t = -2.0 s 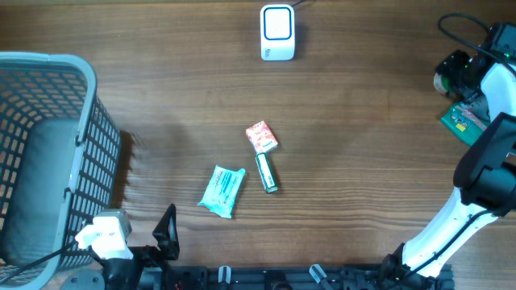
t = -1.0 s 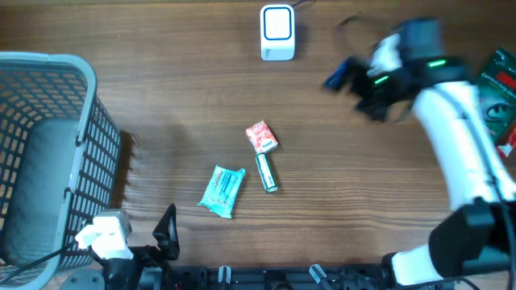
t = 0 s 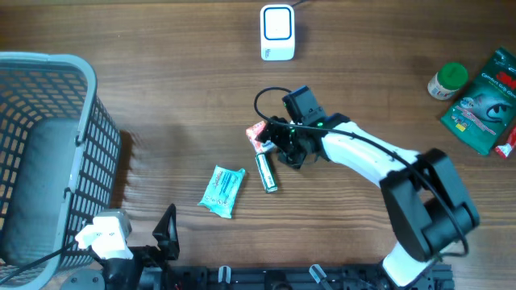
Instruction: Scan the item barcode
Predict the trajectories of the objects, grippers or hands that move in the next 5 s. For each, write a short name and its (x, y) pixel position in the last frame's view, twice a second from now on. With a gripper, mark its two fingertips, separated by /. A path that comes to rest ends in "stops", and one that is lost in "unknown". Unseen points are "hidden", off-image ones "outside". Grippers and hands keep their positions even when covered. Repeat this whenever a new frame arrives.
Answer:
red and white tissue pack: (261, 137) (261, 137) (271, 141) (286, 145) (291, 143) stops
slim green and white gum pack: (266, 172) (267, 172) (269, 176) (272, 182) stops
robot's right gripper: (257, 139)/(278, 157) (261, 141)/(269, 152) (280, 154)/(281, 155) (288, 144)/(315, 166) (294, 136)/(321, 159) (299, 140)/(317, 158) (300, 144)/(307, 152) (297, 136)/(316, 158) (313, 139)/(340, 163) (311, 140)/(323, 150) (303, 139)/(315, 149)

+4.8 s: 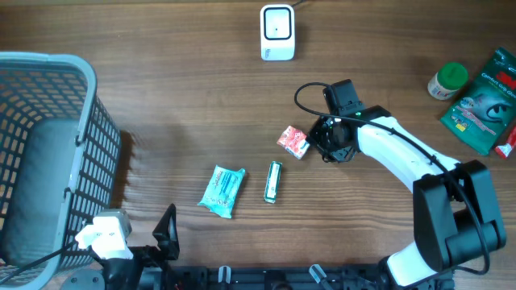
red and white tissue pack: (294, 143) (294, 143) (292, 146) (297, 169) (300, 208) (299, 214) (295, 240) stops
robot's right gripper: (308, 141)/(319, 150) (303, 141)/(316, 152) (300, 144)/(301, 145) (307, 168)/(309, 170) (311, 209)/(313, 211) (308, 205)/(316, 215) (309, 183)/(322, 194) (334, 205)/(359, 210) (322, 206)/(348, 212) (295, 227)/(314, 231) (299, 233)/(314, 236)

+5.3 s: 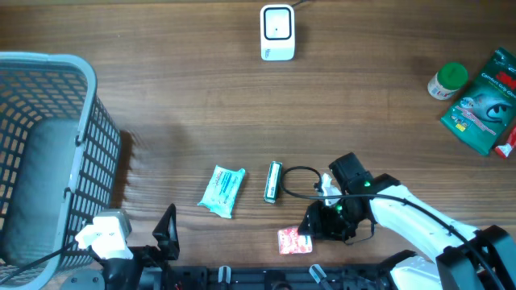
red and white tissue pack: (295, 240) (287, 237) (261, 234) (249, 210) (265, 112) (269, 65) (273, 19) (276, 28) (392, 100) (440, 140) (456, 154)
robot's right gripper: (298, 233)/(313, 237) (295, 237)/(297, 237) (271, 237)/(272, 238) (259, 213)/(260, 214) (278, 114)/(279, 114) (283, 16)/(285, 16) (281, 10)/(284, 10) (285, 33)/(287, 33) (399, 98)/(401, 99) (459, 150)/(462, 155) (388, 107)/(407, 133)

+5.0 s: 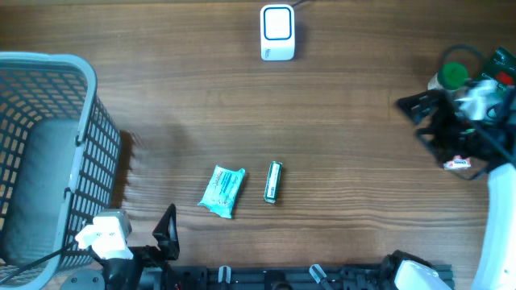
slim green and white gum pack: (272, 182) (272, 182) (272, 182) (276, 183) (302, 180) stops
robot's right gripper: (388, 107)/(407, 133) (263, 165)/(284, 160) (264, 170)/(283, 172) (273, 169)/(280, 170) (312, 164)/(323, 176) (305, 147)/(320, 175) (309, 150)/(317, 184) (316, 159)/(328, 190) (313, 149)/(321, 174) (306, 154)/(318, 178) (302, 160)/(313, 178)

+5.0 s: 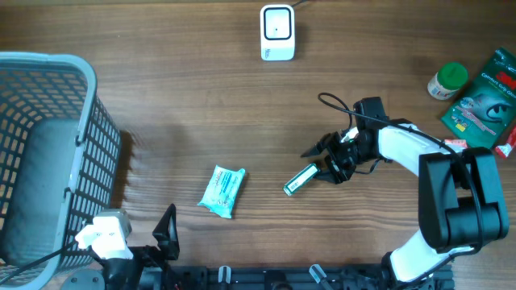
slim green and white gum pack: (302, 179) (302, 182) (305, 182) (310, 180) (323, 148) (336, 78) (297, 31) (277, 10) hidden (504, 71) (487, 126)
robot's right gripper: (302, 160)/(313, 178) (306, 172)/(309, 175) (295, 200)/(295, 201) (313, 178)/(313, 179) (340, 153)/(340, 154) (354, 42)/(355, 43) (293, 13)/(294, 13) (281, 0)/outside (327, 18)/(328, 18) outside (512, 104)/outside

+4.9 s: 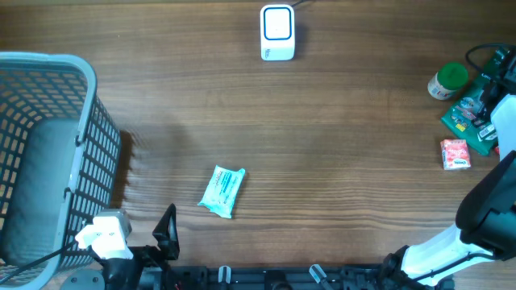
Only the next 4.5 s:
slim green and white gum pack: (489, 129) (476, 116) stops
teal wipes packet: (222, 191) (222, 191) (222, 191) (222, 191) (223, 190) (230, 185) (259, 175) (275, 174) stops
robot's right gripper: (514, 114)/outside (452, 49)/(469, 83) (251, 152)/(279, 147) (219, 190)/(240, 168) (201, 198)/(227, 174) (201, 211)/(223, 187) (250, 179)/(252, 178) (242, 165)/(263, 164) (260, 170)/(273, 171) (257, 169)/(258, 169)

